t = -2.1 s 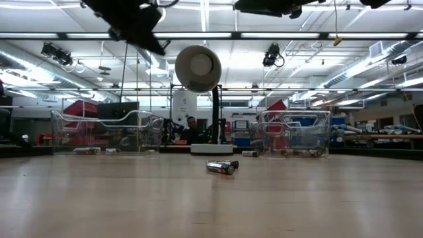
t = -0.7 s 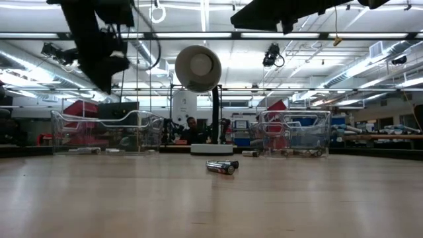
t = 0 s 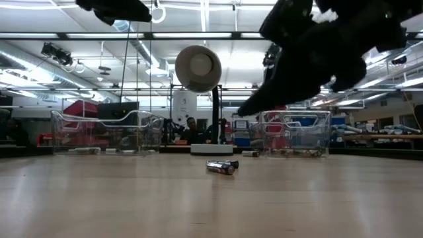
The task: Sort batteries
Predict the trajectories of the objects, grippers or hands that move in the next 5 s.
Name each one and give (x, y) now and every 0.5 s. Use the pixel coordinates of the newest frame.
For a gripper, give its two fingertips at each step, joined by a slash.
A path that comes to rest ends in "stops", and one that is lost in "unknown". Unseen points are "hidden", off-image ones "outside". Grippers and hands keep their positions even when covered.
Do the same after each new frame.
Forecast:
silver battery: (223, 165) (218, 164) (213, 164) (209, 164) hidden hidden hidden hidden hidden (7, 161) (11, 162)
robot's left gripper: (151, 19)/(149, 14) (140, 28)/(137, 23) (140, 37)/(137, 32) (139, 40)/(136, 35) (140, 52)/(137, 47) (153, 52)/(152, 48) (132, 16)/(132, 7) (2, 98)/(10, 91) outside (2, 143)/(15, 145) (24, 158)/(37, 160)
robot's right gripper: (243, 110)/(241, 110) (237, 152)/(237, 148) (229, 177)/(229, 172) (224, 172)/(224, 172) (201, 121)/(201, 121) (187, 55)/(187, 56) (192, 79)/(192, 79) (194, 87)/(194, 87) (194, 84)/(194, 84) stops

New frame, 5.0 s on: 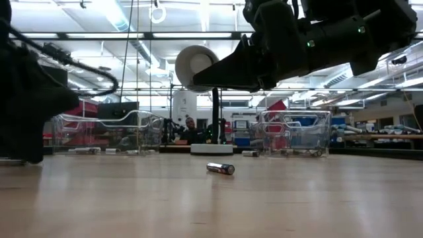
silver battery: (11, 162) hidden hidden hidden hidden hidden (133, 159) (185, 157) (228, 155) (246, 154) (250, 154)
robot's left gripper: (24, 158)/(37, 160) (15, 152)/(24, 156) outside (5, 125)/outside outside (31, 143)/(13, 153) (80, 119)/(71, 125) (96, 100)/(91, 104) (137, 57)/(137, 53) (189, 67)/(191, 65) (196, 81)/(188, 81)
robot's right gripper: (195, 81)/(195, 81) (195, 81)/(195, 81) (195, 81)/(195, 81) (194, 77)/(194, 77) (194, 75)/(194, 75) (192, 80)/(192, 80) (177, 93)/(177, 93) (195, 124)/(195, 124) (216, 113)/(216, 113) (263, 85)/(263, 85) (272, 92)/(272, 92)

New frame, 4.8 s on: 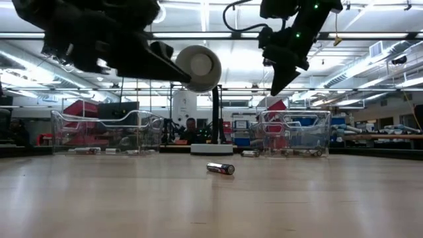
black and silver battery: (220, 169) (220, 169) (217, 168) (214, 167) (216, 167) (204, 166) (168, 134) (127, 94) (98, 77) (93, 96) (103, 113)
robot's left gripper: (190, 79)/(184, 79) (224, 95)/(215, 95) (220, 152)/(211, 156) (214, 164)/(206, 169) (209, 187)/(205, 191) (207, 176)/(207, 176) (177, 96)/(176, 96) (135, 58)/(135, 58) (90, 75)/(91, 75) (96, 102)/(97, 102) (95, 110)/(102, 110)
robot's right gripper: (272, 94)/(272, 94) (268, 87)/(268, 87) (269, 80)/(269, 80) (269, 76)/(269, 76) (267, 72)/(267, 72) (268, 71)/(268, 71) (269, 72)/(269, 72) (274, 76)/(274, 76) (270, 79)/(270, 79) (262, 84)/(262, 84) (260, 87)/(260, 87)

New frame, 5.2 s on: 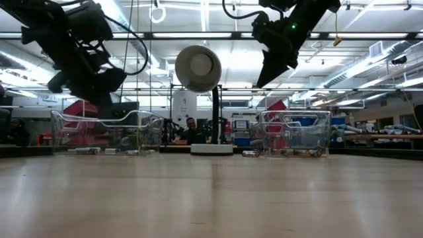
black and silver battery: (109, 116) (96, 151) stops
clear plastic bin: (293, 134) (293, 134) (293, 134) (293, 134) (295, 134) (300, 134) stops
robot's left gripper: (102, 106)/(110, 106) (142, 75)/(147, 74) (143, 73)/(147, 73) (142, 73)/(147, 74) (142, 73)/(147, 74) (142, 73)/(146, 74) (145, 73)/(149, 73) (150, 57)/(154, 57) (144, 22)/(148, 20) (136, 19)/(140, 17) (134, 25)/(139, 24)
robot's right gripper: (259, 86)/(259, 86) (245, 74)/(245, 74) (268, 104)/(268, 104) (291, 117)/(291, 117) (299, 129)/(299, 129) (306, 127)/(306, 127) (298, 112)/(298, 112) (264, 88)/(264, 88) (242, 107)/(242, 107) (250, 125)/(250, 125) (250, 133)/(250, 133)

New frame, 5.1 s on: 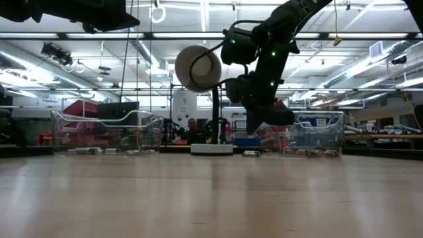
silver battery: (251, 154) (251, 154) (251, 154) (251, 154) (250, 154) (243, 155) (223, 156) (205, 157) (193, 158) (182, 158) hidden
silver battery: (252, 153) (252, 153) (252, 153) (252, 153) (251, 153) (246, 154) (234, 155) (224, 155) (220, 155) (217, 155) (215, 155)
robot's left gripper: (134, 26)/(139, 24) (134, 28)/(138, 27) (134, 31)/(139, 30) (134, 33)/(139, 32) (134, 34)/(139, 33) (134, 36)/(139, 35) (140, 66)/(138, 64) (131, 101)/(131, 101) (139, 68)/(139, 68) (137, 62)/(137, 62) (135, 47)/(135, 46)
robot's right gripper: (250, 133)/(250, 133) (237, 148)/(237, 148) (245, 150)/(245, 150) (253, 147)/(253, 147) (254, 149)/(254, 149) (251, 156)/(251, 156) (235, 133)/(235, 133) (225, 138)/(225, 138) (189, 131)/(190, 130) (181, 152)/(186, 150) (172, 161)/(177, 160)

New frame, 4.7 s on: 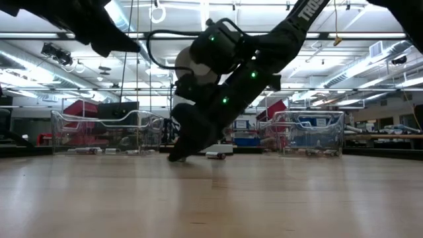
robot's left gripper: (139, 51)/(139, 51) (134, 40)/(134, 39) (119, 56)/(118, 55) (38, 103)/(32, 99) (29, 123)/(37, 122) outside/(7, 155) outside outside outside outside outside
robot's right gripper: (172, 160)/(179, 158) (175, 162)/(176, 162) (147, 71)/(147, 72) (151, 98)/(151, 98) (147, 96)/(147, 96) (148, 97)/(148, 97) (154, 108)/(154, 108) (159, 111)/(159, 111) (161, 116)/(161, 116) (160, 117)/(160, 117) (160, 120)/(160, 120)

